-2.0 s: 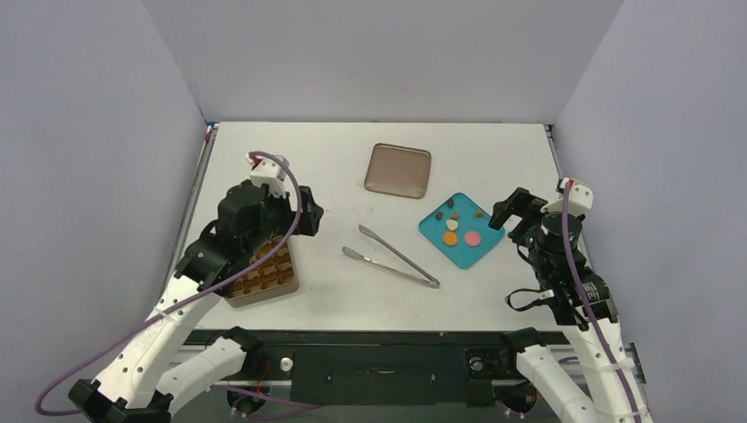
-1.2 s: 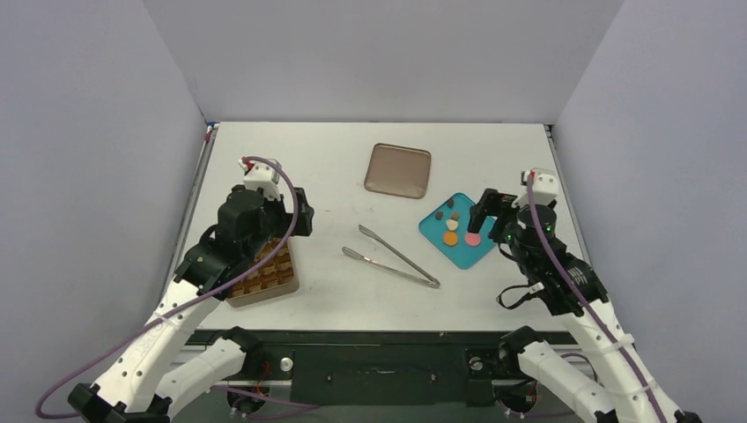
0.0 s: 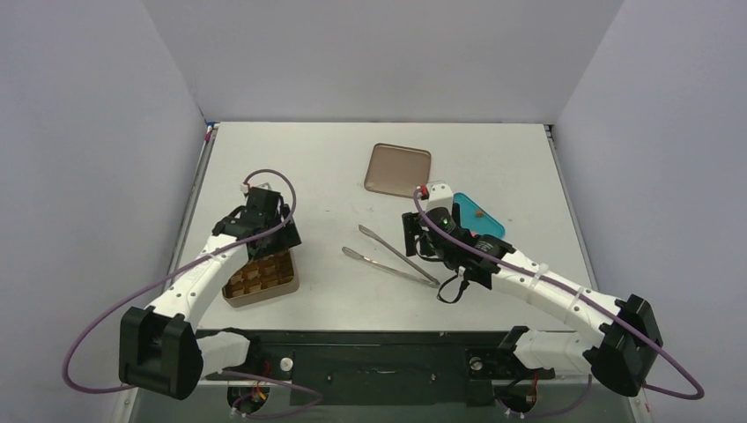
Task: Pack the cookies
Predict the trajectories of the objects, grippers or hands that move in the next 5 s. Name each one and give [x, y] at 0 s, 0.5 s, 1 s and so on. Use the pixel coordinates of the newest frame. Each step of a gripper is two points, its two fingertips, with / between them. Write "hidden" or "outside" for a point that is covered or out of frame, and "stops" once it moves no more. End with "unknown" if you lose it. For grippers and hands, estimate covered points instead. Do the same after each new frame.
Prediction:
brown compartment cookie tin: [259, 269] [259, 269] [267, 263] [286, 256] [308, 242] [333, 232] stops
metal tongs: [391, 258] [391, 258] [391, 258] [391, 258] [396, 257] [413, 258] [417, 258] [417, 258] [417, 258] [415, 262] [410, 265]
robot's left gripper: [274, 251]/[295, 243] [283, 254]/[295, 250] [299, 248]/[304, 247] [319, 244]/[321, 243] [342, 238]/[343, 238] [368, 236]/[369, 236] [362, 233]/[378, 233] [342, 221]/[370, 222] [317, 219]/[351, 224] [303, 225]/[338, 232] [299, 231]/[333, 238]
robot's right gripper: [407, 237]/[433, 233] [409, 245]/[428, 242] [414, 248]/[427, 246] [419, 246]/[427, 245] [424, 249]/[431, 248] [433, 252]/[443, 251] [429, 257]/[451, 254] [419, 268]/[445, 263] [414, 269]/[442, 263] [409, 272]/[435, 265] [403, 275]/[423, 271]

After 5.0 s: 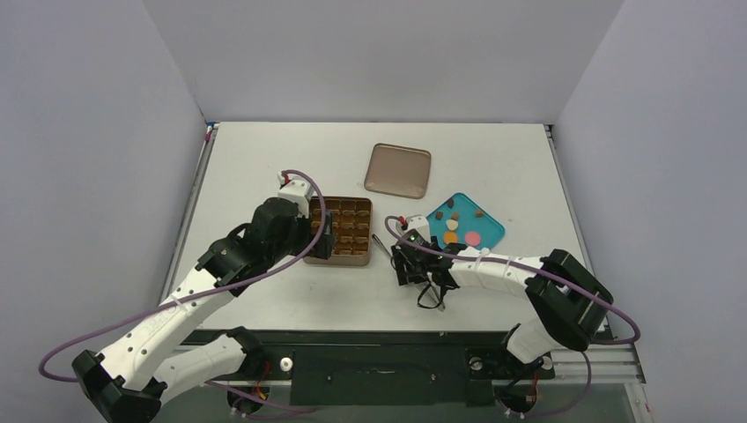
metal tongs: [410, 265] [408, 258] [405, 254] [403, 252] [402, 250] [403, 250] [403, 250] [421, 245] [447, 235] stops
robot's right gripper: [402, 274]/[422, 271] [402, 264]/[415, 265] [393, 255]/[414, 257] [392, 257]/[413, 258] [391, 256]/[411, 257] [396, 256]/[409, 257] [397, 254]/[409, 254] [417, 245]/[429, 246] [445, 241]/[458, 242] [442, 241]/[454, 242] [440, 237]/[450, 238]

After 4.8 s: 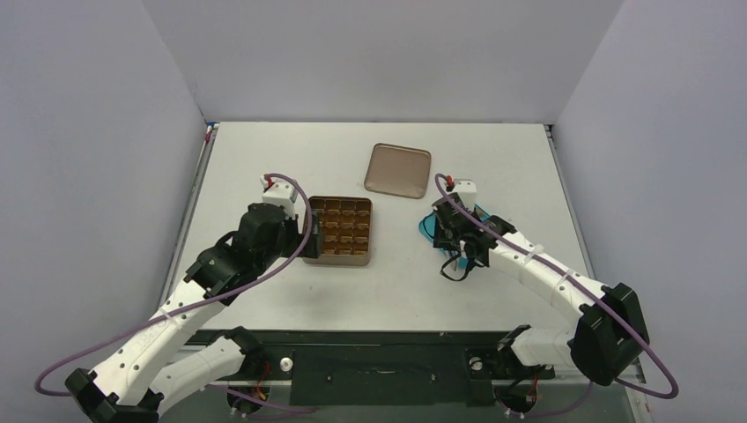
metal tongs: [448, 234] [447, 236] [447, 236] [448, 237] [444, 235] [430, 227] [398, 221] [358, 224] [339, 228] stops
robot's left gripper: [285, 231]/[321, 235] [285, 231]/[321, 235] [286, 231]/[321, 236] [286, 231]/[321, 236] [286, 231]/[321, 236] [283, 230]/[319, 234] [265, 226]/[302, 226] [249, 227]/[287, 224] stops
robot's right gripper: [440, 238]/[451, 239] [438, 236]/[448, 237] [438, 234]/[447, 236] [441, 240]/[449, 241] [443, 241]/[448, 241] [425, 227]/[430, 227] [387, 217]/[392, 216] [347, 223]/[352, 221] [330, 226]/[335, 224] stops

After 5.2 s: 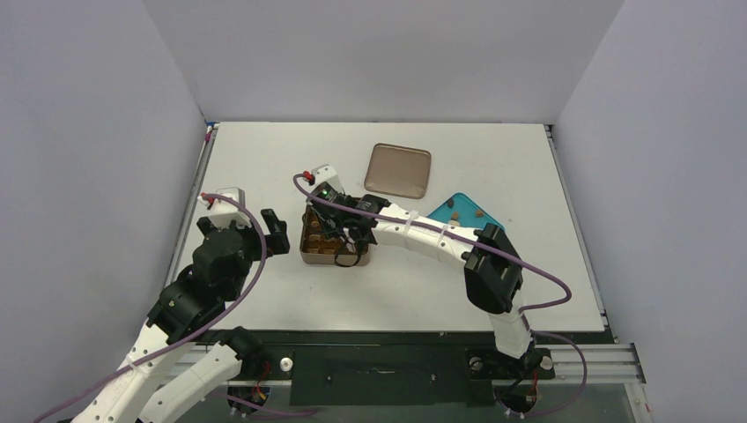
metal tongs: [335, 231] [335, 231] [357, 226] [411, 223] [454, 227] [463, 232] [460, 236] [460, 238] [460, 238] [461, 235] [440, 224]
robot's right gripper: [328, 225]/[335, 222] [327, 225]/[336, 221] [347, 224]/[355, 221] [403, 217]/[412, 216] [449, 225]/[458, 226] [457, 234]/[468, 236] [451, 231]/[462, 233] [451, 235]/[461, 238] [453, 235]/[459, 237] [455, 233]/[460, 234] [428, 216]/[434, 216]

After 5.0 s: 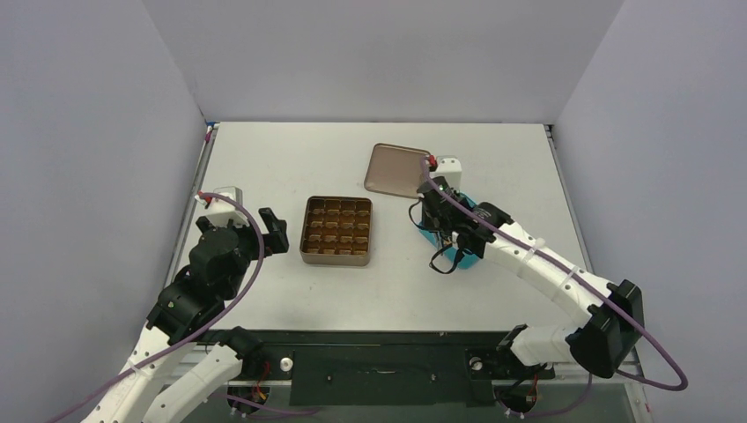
metal tongs: [439, 223] [386, 219] [362, 222] [352, 228] [348, 230] [355, 228] [396, 226] [426, 234] [455, 243] [456, 245] [456, 250]
robot's right gripper: [426, 216]/[432, 216] [374, 214]/[379, 213] [347, 222]/[352, 220] [340, 222]/[345, 220] [338, 224]/[346, 221] [347, 226]/[355, 224] [385, 220]/[394, 218] [435, 231]/[445, 231] [452, 246]/[464, 247] stops

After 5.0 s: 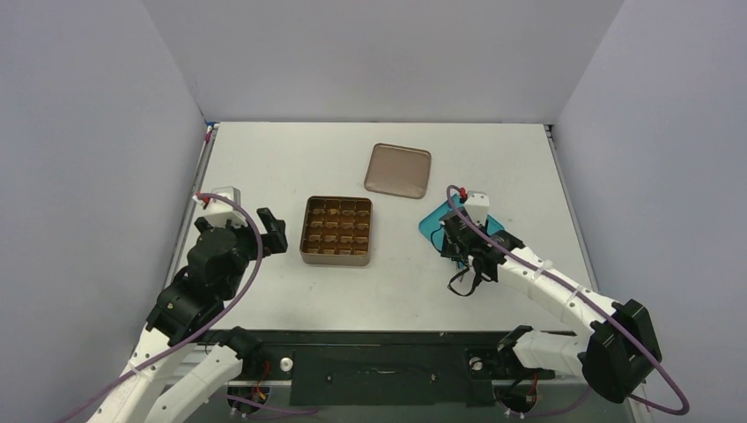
metal tongs: [456, 250] [456, 251] [448, 245] [435, 234] [403, 229] [375, 229] [360, 230] [360, 230] [360, 230] [384, 226] [417, 220]
robot's right gripper: [449, 247]/[462, 249] [449, 249]/[460, 252] [451, 250]/[458, 252] [435, 232]/[442, 232] [394, 222]/[401, 222] [364, 227]/[371, 225] [353, 228]/[360, 227] [354, 226]/[362, 225] [353, 226]/[363, 224] [360, 227]/[371, 225] [407, 218]/[418, 218]

